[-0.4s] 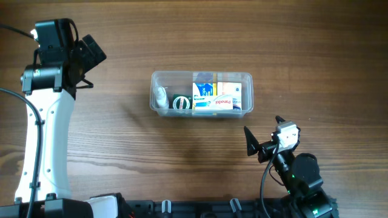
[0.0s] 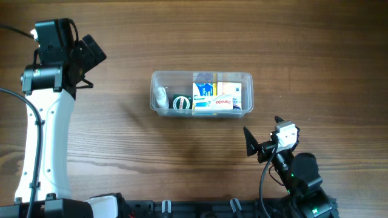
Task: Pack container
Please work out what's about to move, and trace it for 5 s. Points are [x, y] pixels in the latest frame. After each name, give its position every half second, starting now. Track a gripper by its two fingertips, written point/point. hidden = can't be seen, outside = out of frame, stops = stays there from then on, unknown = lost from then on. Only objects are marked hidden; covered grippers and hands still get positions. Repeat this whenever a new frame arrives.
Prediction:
robot's left gripper: [65, 68]/[94, 49] [65, 68]/[94, 49] [65, 68]/[94, 49] [65, 68]/[94, 49] [65, 68]/[94, 49] [62, 73]/[92, 54] [77, 139]/[105, 120] [77, 142]/[103, 124] [88, 122]/[113, 111] stops
robot's right gripper: [245, 128]/[274, 118] [247, 127]/[276, 117] [278, 115]/[310, 115] stops

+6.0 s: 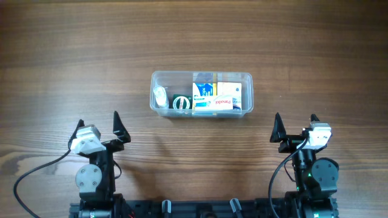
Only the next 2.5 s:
robot's left gripper: [83, 120]/[115, 112] [82, 119]/[116, 113] [92, 117]/[126, 114] [85, 118]/[119, 113] stops

